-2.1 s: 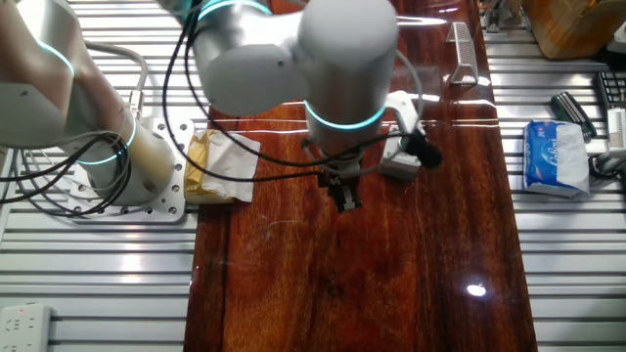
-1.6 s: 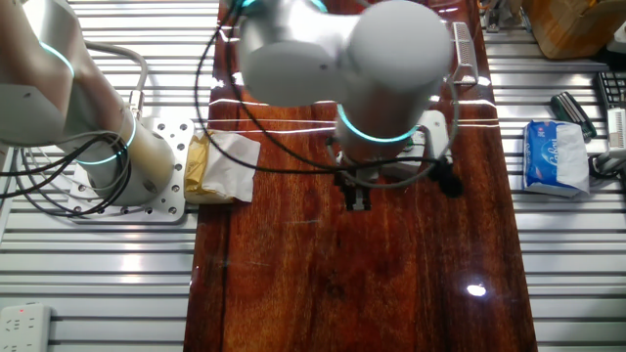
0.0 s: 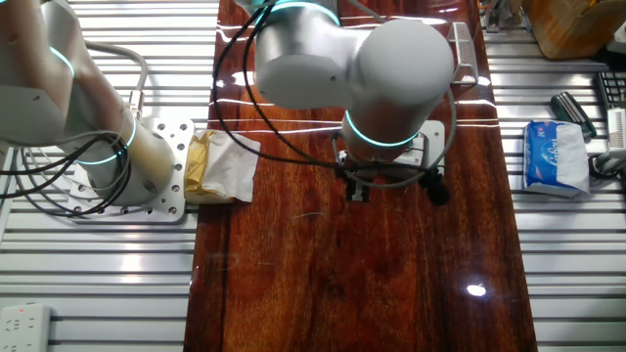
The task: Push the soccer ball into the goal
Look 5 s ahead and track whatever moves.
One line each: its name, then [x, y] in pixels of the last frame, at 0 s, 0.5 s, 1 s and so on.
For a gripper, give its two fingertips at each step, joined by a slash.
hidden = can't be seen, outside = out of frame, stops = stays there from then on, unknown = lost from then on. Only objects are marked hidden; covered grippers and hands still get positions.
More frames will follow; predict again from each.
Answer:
small soccer ball: [345, 157] [342, 161] [338, 161] [338, 170] hidden hidden hidden [346, 139] hidden hidden [372, 153]
gripper: [353, 188]/[353, 188] [357, 171]/[357, 171] [358, 162]/[358, 162] [352, 177]/[352, 177] [342, 191]/[342, 191] [338, 194]/[338, 194] [343, 184]/[343, 184] [353, 160]/[353, 160] [361, 148]/[361, 148] [353, 155]/[353, 155] [346, 164]/[346, 164]

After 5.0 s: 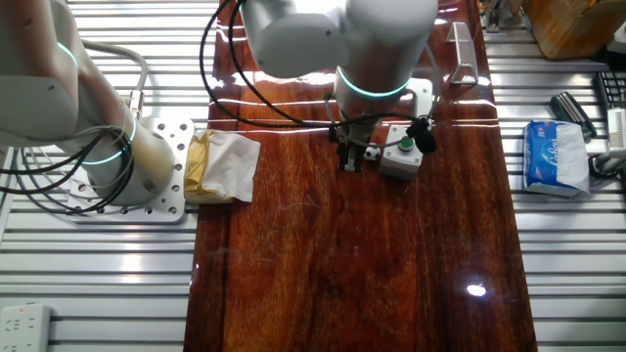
grey box with green button: [402, 153] [402, 153] [402, 153] [402, 153] [402, 153] [404, 152] [411, 151] [415, 149] stops
gripper: [346, 165]/[346, 165] [343, 170]/[343, 170] [338, 185]/[338, 185] [354, 187]/[354, 187] [363, 184]/[363, 184] [368, 180]/[368, 180] [379, 169]/[379, 169] [388, 148]/[388, 148] [388, 140]/[388, 140] [388, 137]/[388, 137] [386, 134]/[386, 134]

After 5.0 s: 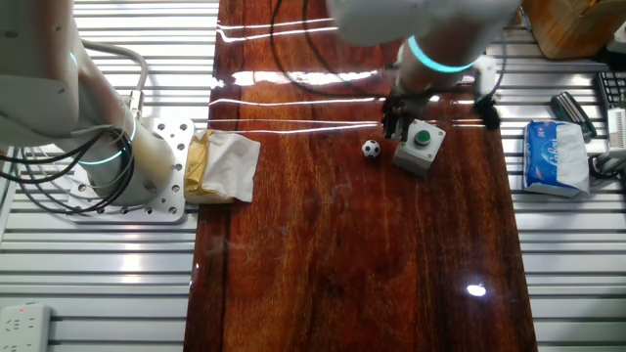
gripper: [386, 134]/[386, 134] [386, 117]/[386, 117] [383, 111]/[383, 111] [380, 109]/[380, 109] [377, 99]/[377, 99] [375, 103]/[375, 103] [361, 136]/[361, 136] [359, 161]/[359, 161] [371, 171]/[371, 171] [377, 171]/[377, 171] [380, 174]/[380, 174]

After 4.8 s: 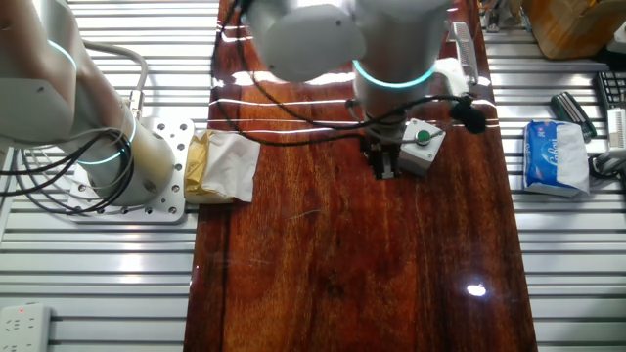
gripper: [378, 174]/[378, 174] [379, 177]/[379, 177] [380, 176]/[380, 176] [379, 176]/[379, 176] [379, 176]/[379, 176] [377, 176]/[377, 176] [381, 179]/[381, 179] [389, 183]/[389, 183] [392, 179]/[392, 179] [392, 166]/[392, 166] [386, 157]/[386, 157]

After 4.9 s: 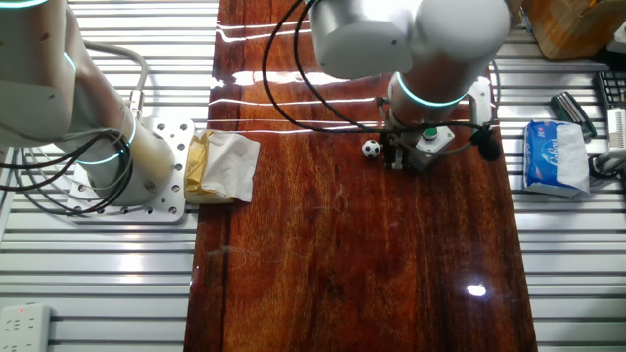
gripper: [387, 159]/[387, 159] [387, 154]/[387, 154] [386, 156]/[386, 156] [382, 161]/[382, 161] [382, 166]/[382, 166] [373, 173]/[373, 173] [370, 170]/[370, 170] [374, 161]/[374, 161] [387, 148]/[387, 148] stops

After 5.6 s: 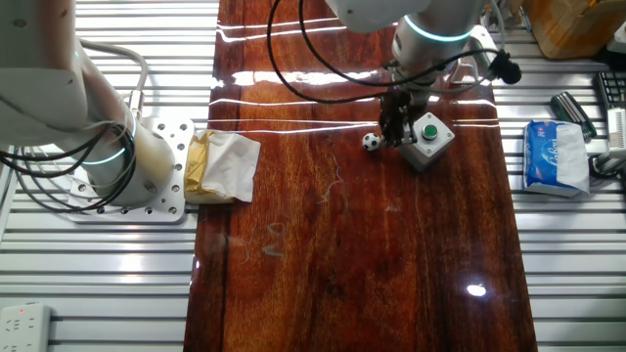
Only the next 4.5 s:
small soccer ball: [371, 142] [371, 142] [371, 142] [369, 142] [358, 141] [347, 140] [349, 141] [351, 142] [354, 144] [362, 146]
gripper: [386, 149]/[386, 149] [387, 149]/[387, 149] [386, 149]/[386, 149] [386, 148]/[386, 148] [381, 147]/[381, 147] [365, 149]/[365, 149] [365, 148]/[365, 148] [361, 140]/[361, 140] [360, 135]/[360, 135] [358, 131]/[358, 131]

